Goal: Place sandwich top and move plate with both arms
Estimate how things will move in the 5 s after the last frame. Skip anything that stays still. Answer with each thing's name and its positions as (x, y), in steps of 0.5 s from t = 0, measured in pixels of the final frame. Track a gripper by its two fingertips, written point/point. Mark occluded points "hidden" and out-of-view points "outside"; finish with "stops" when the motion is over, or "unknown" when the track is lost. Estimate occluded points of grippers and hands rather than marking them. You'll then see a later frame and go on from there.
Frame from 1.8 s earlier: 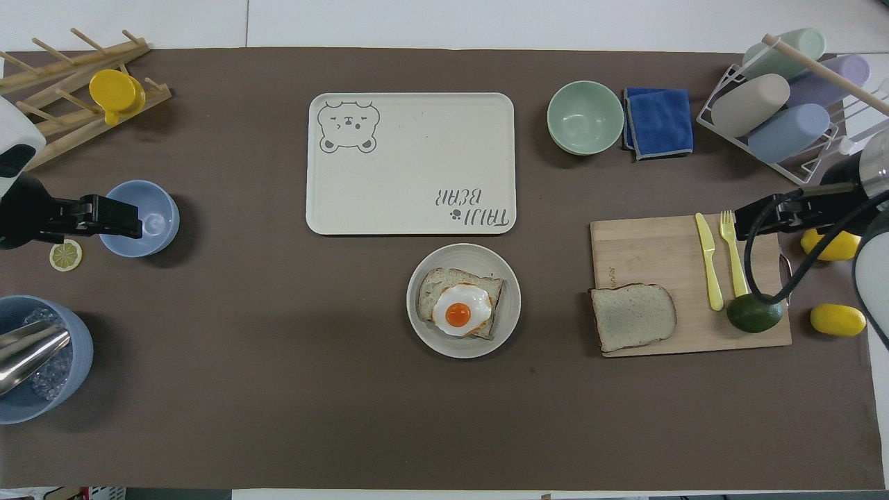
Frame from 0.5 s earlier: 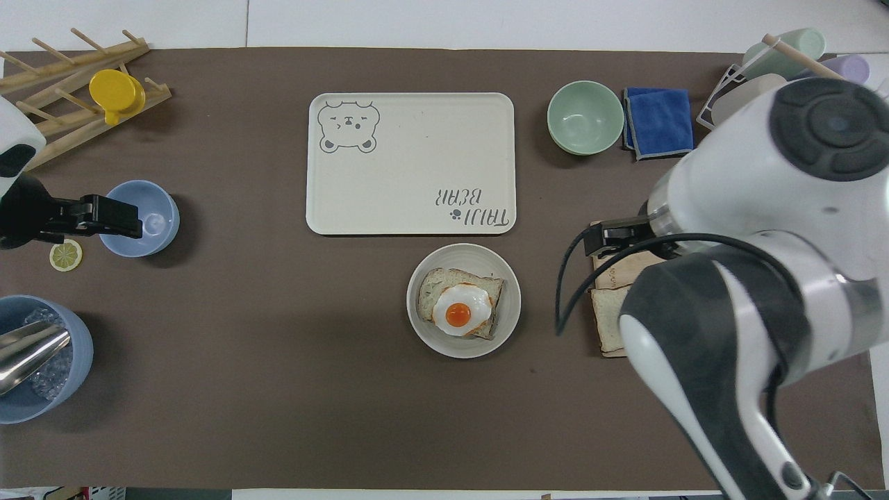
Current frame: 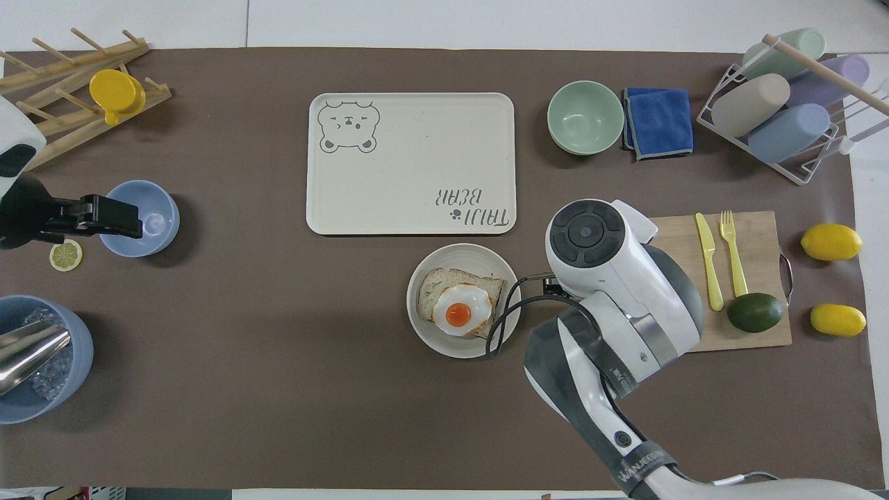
plain bread slice: hidden (633, 317) (633, 317) (633, 317) (624, 315) (535, 310) (465, 306) (470, 300) stops
robot's left gripper: (133, 227)/(58, 233) (133, 227)/(58, 233) (133, 227)/(58, 233) (133, 227)/(58, 233) (133, 227)/(58, 233) (134, 227)/(59, 233) (134, 227)/(59, 233) (135, 231)/(61, 237) (161, 258)/(91, 263) (292, 276)/(234, 281) (399, 302)/(351, 309)
robot's right gripper: (625, 284)/(569, 288) (624, 305)/(573, 310) (627, 310)/(583, 316) (627, 315)/(590, 320) (608, 314)/(603, 315) (489, 302)/(485, 303) (463, 318)/(459, 319) (454, 299)/(435, 302) (495, 264)/(439, 265) (709, 238)/(636, 235) (812, 254)/(734, 252)

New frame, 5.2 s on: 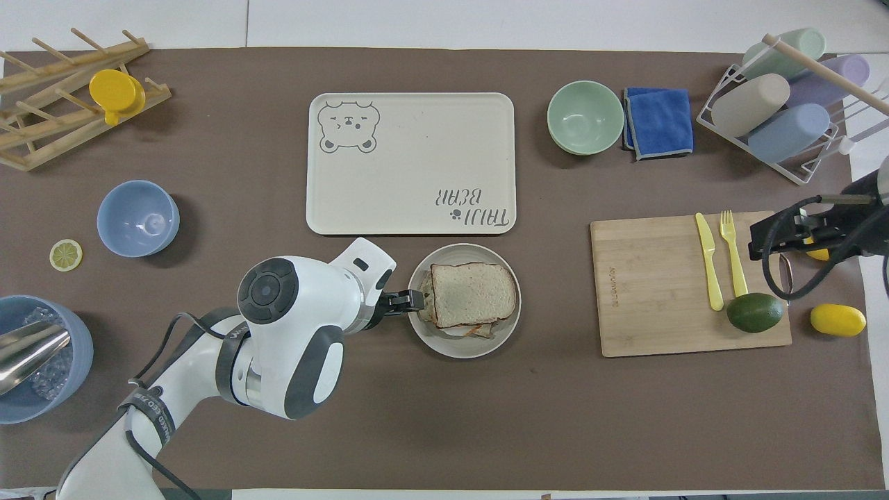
plain bread slice: (472, 294) (472, 294) (472, 294) (463, 270) (419, 183) (405, 142) (404, 133) stops
round white plate: (464, 300) (464, 300) (464, 300) (454, 283) (414, 200) (400, 157) (400, 148) stops
bread slice with fried egg: (460, 304) (460, 304) (460, 304) (451, 286) (410, 203) (396, 160) (397, 151) stops
robot's left gripper: (413, 301)/(370, 309) (414, 302)/(386, 307) (413, 304)/(410, 304) (406, 293)/(404, 294) (349, 198)/(346, 199) (344, 154)/(342, 154) (353, 150)/(337, 155) (293, 122)/(249, 138) (170, 162)/(102, 172) (130, 232)/(54, 243) (124, 215)/(47, 226)
robot's right gripper: (831, 253)/(754, 251) (862, 247)/(785, 247) (863, 246)/(785, 246) (864, 246)/(787, 245) (864, 238)/(786, 237) (864, 238)/(787, 237) (865, 237)/(787, 237) (864, 237)/(786, 237) (861, 236)/(784, 237) (855, 236)/(778, 243) (856, 235)/(779, 243)

